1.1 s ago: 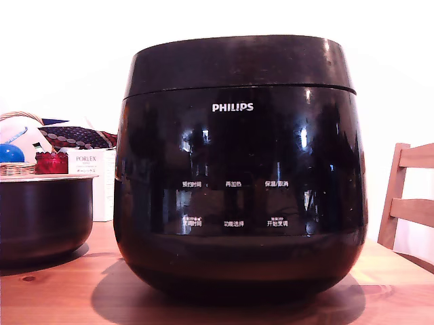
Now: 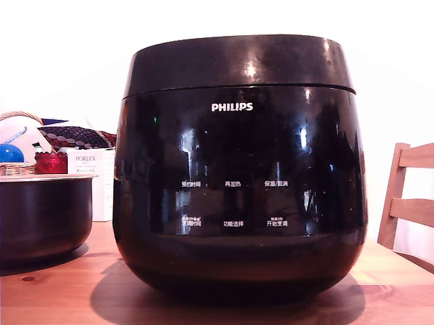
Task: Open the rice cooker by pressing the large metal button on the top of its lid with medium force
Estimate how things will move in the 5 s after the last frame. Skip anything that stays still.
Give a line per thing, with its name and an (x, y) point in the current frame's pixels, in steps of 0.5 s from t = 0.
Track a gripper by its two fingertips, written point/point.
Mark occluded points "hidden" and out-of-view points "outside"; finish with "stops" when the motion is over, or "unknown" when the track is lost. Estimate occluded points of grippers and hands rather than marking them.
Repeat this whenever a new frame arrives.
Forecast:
black robot gripper: outside outside outside outside outside (244, 46)/(240, 49) (251, 46)/(247, 49) (262, 45)/(258, 48) (262, 45)/(258, 48) (255, 46)/(251, 48) (247, 47)/(243, 50)

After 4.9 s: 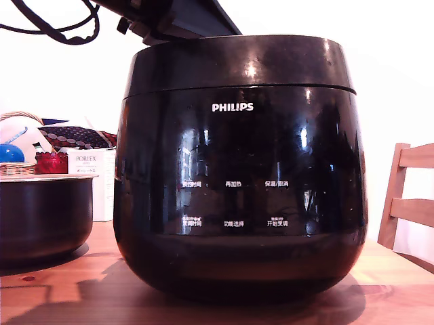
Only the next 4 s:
black rice cooker lid: (239, 66) (239, 66) (239, 66) (239, 67) (239, 62) (238, 53) (238, 44) (239, 42) (239, 40)

